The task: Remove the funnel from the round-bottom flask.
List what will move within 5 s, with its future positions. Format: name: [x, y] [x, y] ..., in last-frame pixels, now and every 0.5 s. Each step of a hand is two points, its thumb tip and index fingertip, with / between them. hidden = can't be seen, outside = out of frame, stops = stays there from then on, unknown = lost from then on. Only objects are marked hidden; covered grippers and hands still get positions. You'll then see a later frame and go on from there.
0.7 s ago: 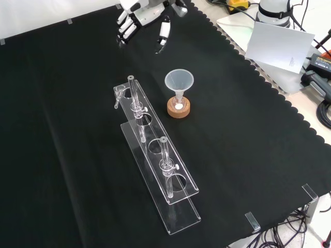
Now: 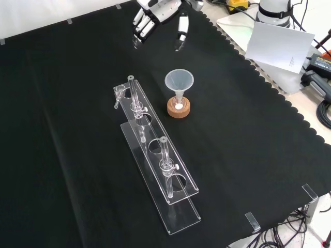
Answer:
translucent plastic funnel: [179, 84] [179, 84] [179, 84] [179, 84] [179, 84] [179, 84] [179, 84] [179, 84] [179, 84] [179, 80] [179, 76]
white five-fingered robot hand: [176, 51]/[137, 48] [194, 58]/[150, 58] [206, 68]/[159, 72] [211, 77]/[163, 83] [212, 81]/[164, 88] [210, 84]/[164, 91] [207, 86]/[162, 93] [204, 88]/[161, 95] [200, 89]/[160, 95] [196, 86]/[160, 87] [196, 83]/[160, 82]

